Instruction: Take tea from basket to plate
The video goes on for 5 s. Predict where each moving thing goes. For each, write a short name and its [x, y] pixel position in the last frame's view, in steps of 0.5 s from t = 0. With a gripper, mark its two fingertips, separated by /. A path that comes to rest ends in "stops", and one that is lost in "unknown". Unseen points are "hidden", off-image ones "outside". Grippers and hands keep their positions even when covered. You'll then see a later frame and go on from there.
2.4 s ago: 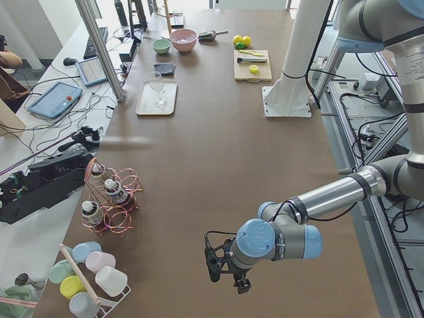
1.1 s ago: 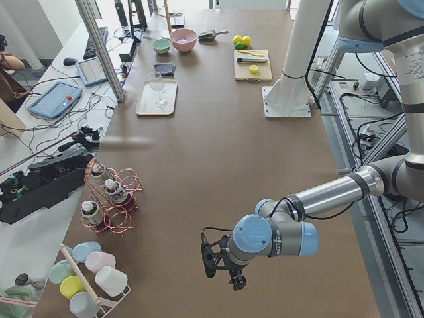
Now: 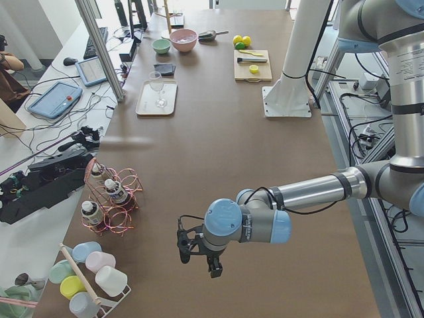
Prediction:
robot's left gripper: [211, 270]/[206, 243] [169, 237]/[164, 211] [141, 207]/[134, 185] [130, 185]/[115, 170] [125, 171]/[102, 161] [117, 165]/[91, 158] [103, 167]/[75, 160] [98, 168]/[70, 160] [97, 175]/[69, 168] [101, 174]/[74, 167] [101, 175]/[77, 169]

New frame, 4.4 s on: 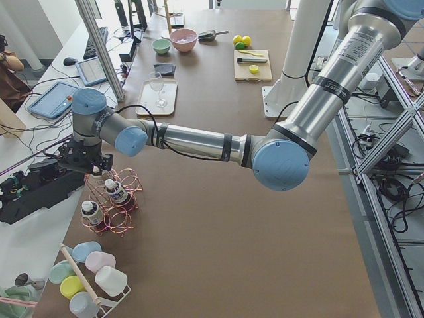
copper wire basket: [114, 199] [114, 199] [114, 199] [114, 199] [114, 199] [117, 187] [124, 171] [152, 154] [175, 138] [188, 122] [200, 107]
tea bottle: [104, 178] [104, 178] [104, 178] [104, 178] [104, 178] [107, 166] [115, 150] [140, 136] [162, 121] [175, 107] [188, 93]
tea bottle: [119, 195] [119, 195] [119, 195] [119, 195] [119, 195] [123, 182] [132, 166] [158, 148] [181, 132] [193, 117] [206, 102]
tea bottle: [95, 216] [95, 216] [95, 216] [95, 216] [95, 216] [97, 202] [105, 185] [135, 168] [159, 151] [174, 135] [189, 118]
robot's left gripper: [100, 174]/[73, 167] [102, 175]/[76, 168] [100, 177]/[78, 171] [99, 176]/[80, 171] [93, 174]/[86, 173] [90, 164]/[83, 162] [106, 139]/[100, 137] [140, 120]/[133, 119] [167, 104]/[161, 103] [184, 87]/[179, 86] [196, 72]/[191, 71]

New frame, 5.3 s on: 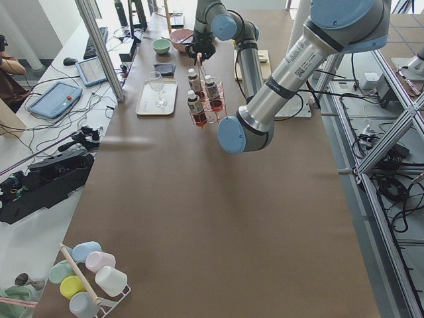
copper wire basket: [207, 98] [211, 93] [215, 87] [214, 87] stops
tea bottle: [195, 85] [200, 80] [204, 75] stops
tea bottle: [213, 93] [217, 88] [221, 83] [220, 83] [219, 84] stops
tea bottle: [197, 109] [201, 103] [206, 97] [205, 97] stops
robot's left gripper: [200, 66]/[195, 65] [204, 58]/[200, 58] [209, 58]/[204, 58] [210, 59]/[206, 58] stops
robot's right gripper: [215, 5]/[213, 2] [211, 9]/[208, 7] [202, 15]/[195, 13] [198, 26]/[188, 23] [194, 28]/[182, 24] [195, 37]/[182, 33] [196, 43]/[182, 40] [204, 49]/[189, 48] [208, 57]/[194, 56] [206, 62]/[193, 61] [205, 64]/[193, 63]

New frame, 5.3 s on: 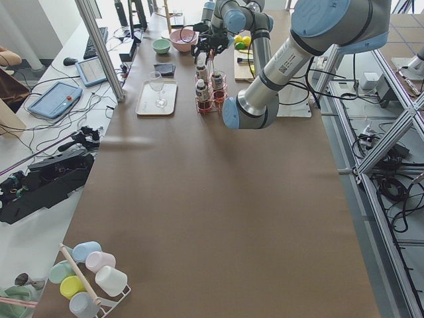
copper wire basket: [211, 89] [211, 89] [211, 89] [211, 89] [211, 89] [211, 89] [206, 92] [200, 96] [195, 101] [183, 114] [166, 135]
tea bottle: [201, 76] [200, 71] [199, 65] [194, 60] [183, 55] [171, 50] [166, 55] [163, 63] [160, 72] [160, 75] [161, 76]
tea bottle: [217, 85] [218, 85] [219, 85] [219, 85] [219, 85] [219, 85] [216, 88] [210, 93] [205, 97] [194, 109] [177, 130]
tea bottle: [203, 96] [202, 96] [202, 97] [202, 97] [202, 97] [202, 97] [197, 100] [190, 105] [183, 109] [170, 123] [151, 146]
robot's left gripper: [212, 61]/[207, 60] [212, 61]/[208, 60] [212, 61]/[207, 61] [212, 61]/[207, 61] [212, 61]/[208, 61] [212, 61]/[208, 61] [212, 61]/[208, 61] [208, 61]/[204, 60] [196, 67]/[191, 66] [177, 85]/[171, 84] [142, 108]/[135, 107]
robot's right gripper: [204, 65]/[194, 64] [201, 64]/[196, 64] [199, 58]/[194, 57] [194, 41]/[189, 41] [183, 26]/[177, 25] [167, 31]/[162, 29] [157, 43]/[153, 41] [156, 53]/[152, 50] [157, 58]/[153, 56] [158, 60]/[154, 58] [160, 62]/[156, 59]

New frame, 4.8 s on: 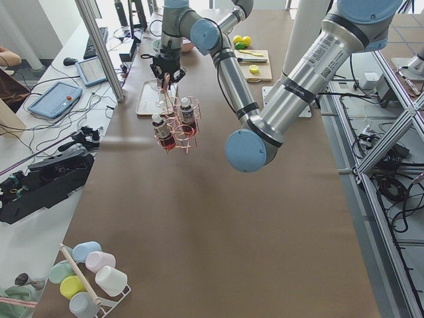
copper wire basket: [177, 121] [154, 149] [131, 176] [117, 196] [117, 200] [117, 204] stops
tea bottle: [188, 117] [165, 144] [142, 171] [127, 190] [126, 195] [126, 200] stops
tea bottle: [163, 132] [138, 161] [112, 191] [96, 212] [96, 216] [95, 221] stops
robot's left gripper: [160, 95]/[155, 94] [123, 125]/[117, 124] [101, 156]/[94, 155] [96, 173]/[89, 172] [93, 180]/[87, 179] [96, 181]/[85, 178] [102, 178]/[76, 171] [114, 175]/[89, 165] [157, 199]/[139, 181] [177, 216]/[167, 193] [187, 215]/[181, 191]
robot's right gripper: [159, 61]/[155, 59] [161, 62]/[155, 59] [164, 61]/[154, 55] [166, 55]/[156, 50] [169, 43]/[159, 39] [176, 30]/[167, 26] [191, 23]/[185, 21] [205, 20]/[202, 18] [212, 16]/[212, 14] [213, 12]/[216, 8] [218, 11]/[220, 5]

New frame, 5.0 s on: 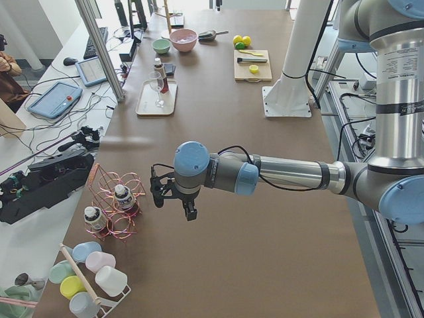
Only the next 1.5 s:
robot's left gripper: [188, 215]/[182, 191] [197, 210]/[193, 187] [203, 215]/[204, 192] [209, 231]/[208, 207]

